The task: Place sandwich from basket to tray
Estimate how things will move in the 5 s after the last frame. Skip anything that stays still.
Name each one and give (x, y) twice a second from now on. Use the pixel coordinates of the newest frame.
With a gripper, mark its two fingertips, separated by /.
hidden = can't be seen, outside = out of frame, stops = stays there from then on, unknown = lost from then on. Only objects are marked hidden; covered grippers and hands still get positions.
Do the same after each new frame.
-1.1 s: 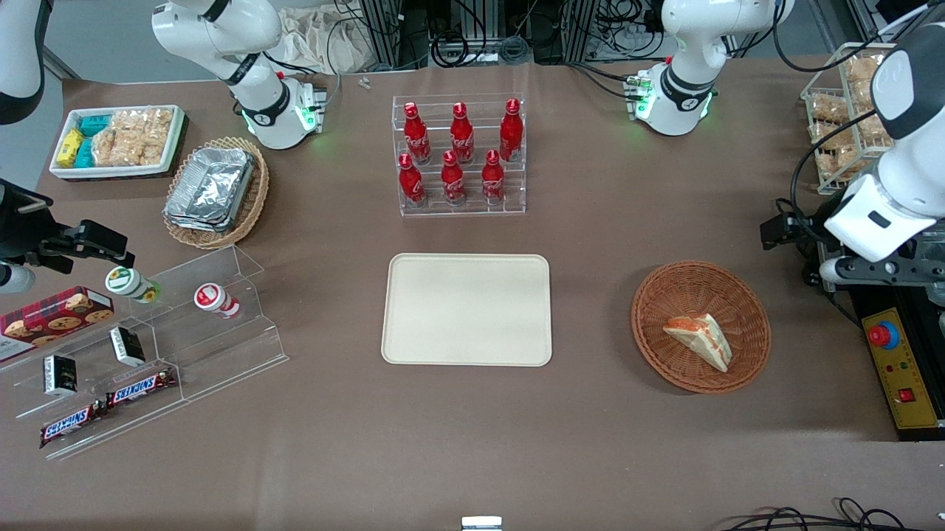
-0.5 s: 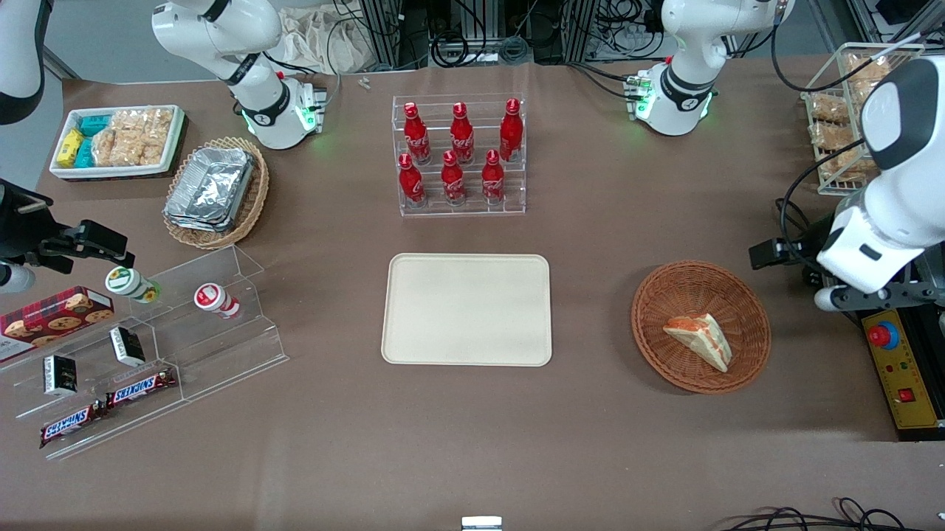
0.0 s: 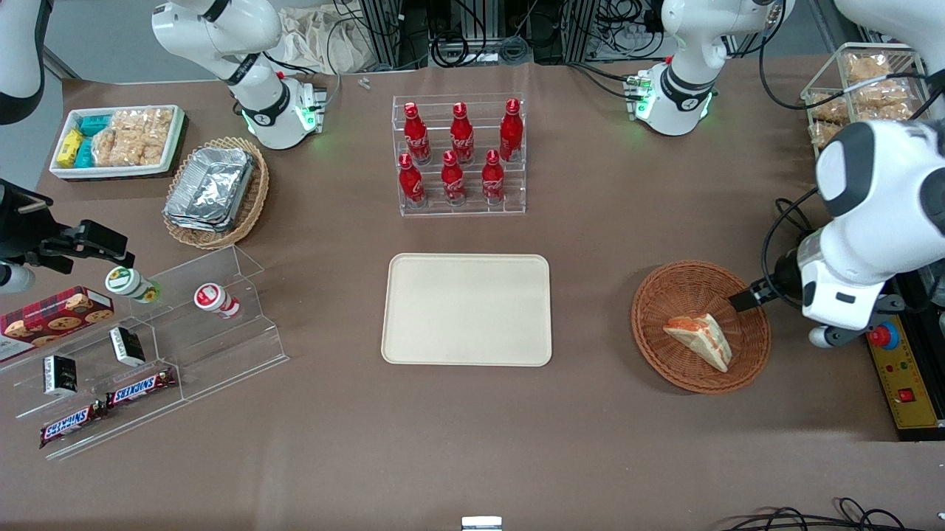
wrapped triangular sandwich: (701, 339) (701, 339) (701, 339) (701, 339) (701, 339) (701, 339) (705, 346) (743, 327) (727, 292) hidden hidden
gripper: (738, 310)/(779, 287) (720, 337)/(751, 306) (705, 349)/(731, 317) (700, 347)/(726, 315) (695, 351)/(720, 320) (701, 346)/(712, 332) (707, 348)/(713, 341) (751, 331)/(756, 325) (739, 289)/(746, 284) (596, 288)/(605, 286) (525, 297)/(532, 297)

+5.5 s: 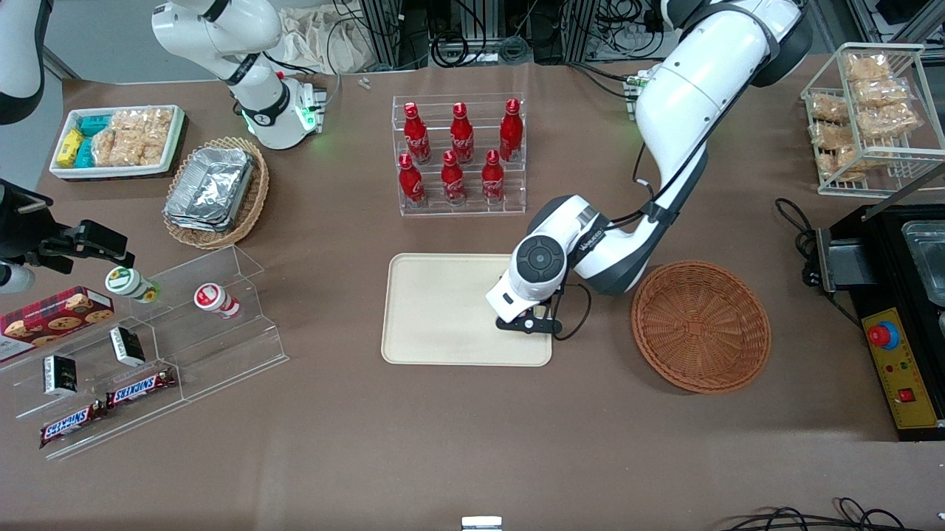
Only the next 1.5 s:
gripper: (525, 295)/(532, 295) (520, 295)/(542, 296) (550, 295)/(595, 292) (617, 300)/(665, 288)

